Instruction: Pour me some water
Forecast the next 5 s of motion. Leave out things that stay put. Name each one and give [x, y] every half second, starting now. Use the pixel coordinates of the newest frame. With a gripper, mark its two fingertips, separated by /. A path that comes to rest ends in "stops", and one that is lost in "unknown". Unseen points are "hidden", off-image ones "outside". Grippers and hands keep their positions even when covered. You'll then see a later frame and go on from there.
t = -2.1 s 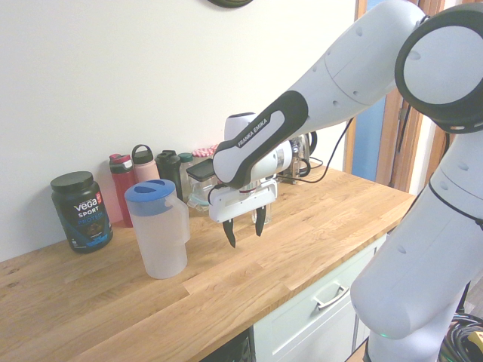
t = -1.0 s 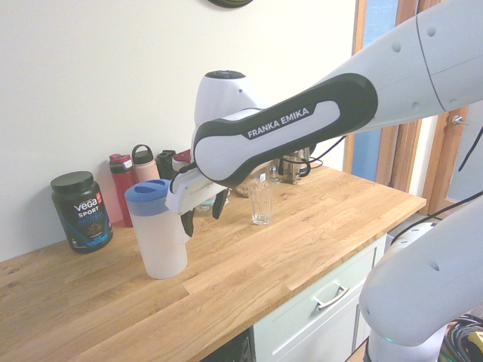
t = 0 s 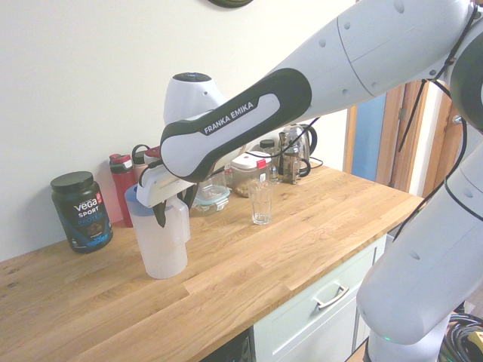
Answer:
translucent pitcher with blue lid: [158, 228] [161, 229] [163, 230] [173, 227] [214, 213] [255, 198] [284, 191] [309, 186] [322, 182] [317, 178] [312, 174]
robot gripper: [162, 227]/[187, 211] [168, 225]/[186, 213] [174, 223]/[184, 215] [188, 218]/[192, 214] [232, 202]/[237, 199] [276, 186]/[282, 185] [305, 179]/[310, 177] [331, 173]/[335, 171] [343, 168]/[347, 166] [335, 163]/[338, 161] [327, 158]/[329, 156]

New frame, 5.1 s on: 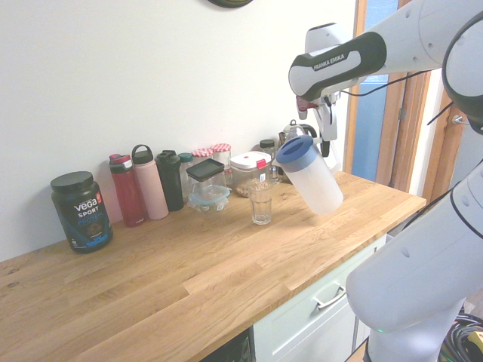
translucent pitcher with blue lid: [310, 173] [307, 174] [304, 174] [301, 174] [301, 162] [312, 136] [328, 117] [330, 126] [305, 156] [264, 174] [221, 190]
robot gripper: [325, 157]/[327, 155] [319, 157]/[321, 155] [314, 157]/[316, 155] [309, 157]/[311, 155] [312, 147]/[315, 145] [331, 121]/[333, 119] [351, 107]/[354, 106] [354, 117]/[358, 115] [330, 145]/[335, 143] [290, 166]/[295, 164] [247, 185]/[252, 183]

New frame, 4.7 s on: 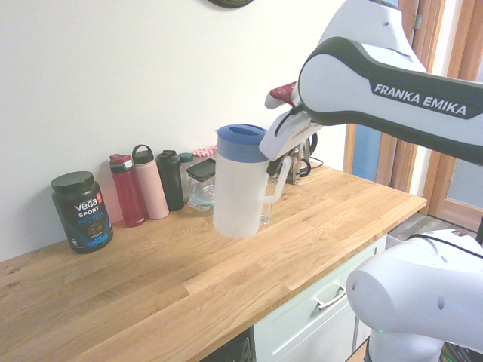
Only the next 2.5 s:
translucent pitcher with blue lid: [243, 181] [201, 197] [172, 211] [162, 219] [153, 228] [150, 231]
robot gripper: [270, 175]/[275, 173] [226, 193]/[232, 191] [195, 207]/[200, 205] [183, 214]/[188, 211] [170, 221]/[175, 218] [163, 221]/[176, 213]

